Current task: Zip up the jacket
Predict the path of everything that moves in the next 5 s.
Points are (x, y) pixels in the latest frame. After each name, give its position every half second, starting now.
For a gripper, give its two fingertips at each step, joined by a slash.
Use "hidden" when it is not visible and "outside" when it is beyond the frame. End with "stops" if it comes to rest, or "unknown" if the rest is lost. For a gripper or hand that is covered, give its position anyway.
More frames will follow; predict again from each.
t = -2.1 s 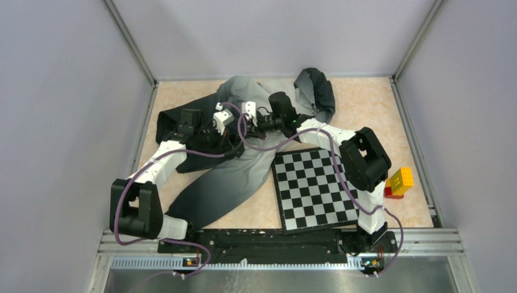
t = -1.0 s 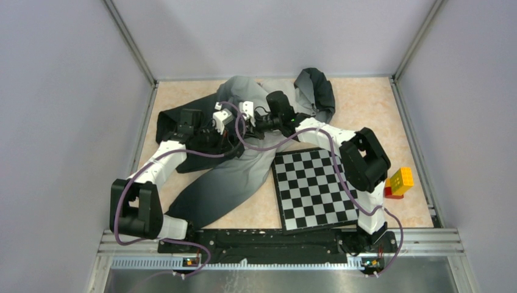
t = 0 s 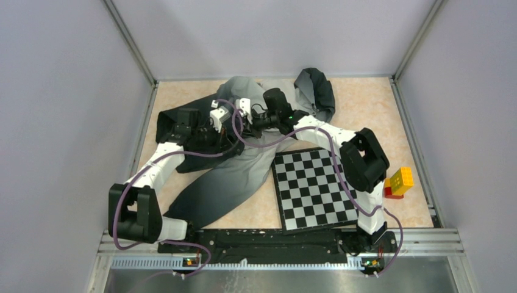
robot's left gripper: (234, 146)/(234, 146) (228, 145)/(228, 145) (228, 145)/(228, 145) (229, 146)/(229, 146) (231, 148)/(231, 148) (231, 148)/(231, 148) (231, 148)/(231, 148) (231, 148)/(231, 148) (232, 144)/(232, 144) (226, 141)/(229, 142) (217, 135)/(227, 138)
robot's right gripper: (236, 134)/(236, 134) (232, 133)/(232, 133) (231, 134)/(231, 134) (233, 139)/(233, 134) (232, 138)/(231, 133) (231, 138)/(231, 134) (230, 136)/(230, 135) (230, 137)/(230, 137) (226, 134)/(226, 134) (224, 131)/(224, 131) (224, 129)/(224, 129)

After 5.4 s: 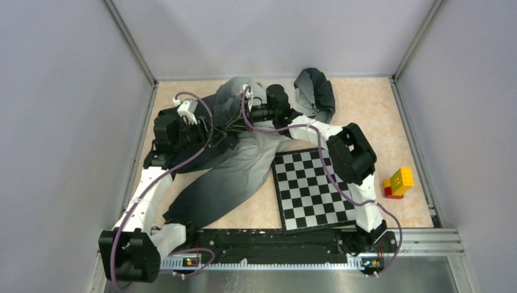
robot's right gripper: (224, 128)/(224, 128) (225, 129)/(225, 129) (225, 129)/(225, 129) (225, 130)/(225, 130) (226, 134)/(226, 122) (235, 115)/(242, 104) (234, 125)/(237, 121) (229, 136)/(232, 133) (229, 140)/(231, 138) (227, 141)/(229, 139) (227, 136)/(227, 136)

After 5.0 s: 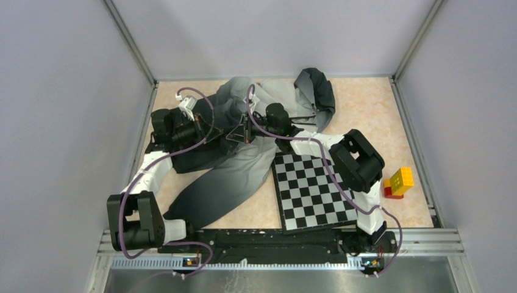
robot's left gripper: (222, 131)/(222, 131) (216, 132)/(216, 132) (165, 101)/(165, 101) (187, 124)/(206, 120) (198, 148)/(213, 140) (202, 133)/(202, 133) (166, 108)/(166, 108) (163, 113)/(163, 113) (155, 114)/(155, 114) (158, 116)/(161, 115) (145, 113)/(169, 106)
robot's right gripper: (226, 137)/(226, 137) (232, 134)/(232, 134) (233, 123)/(233, 123) (228, 121)/(228, 121) (228, 123)/(228, 123) (227, 125)/(227, 125) (202, 108)/(202, 108) (234, 122)/(234, 122) (302, 114)/(302, 114) (318, 115)/(322, 114) (324, 106)/(345, 105)

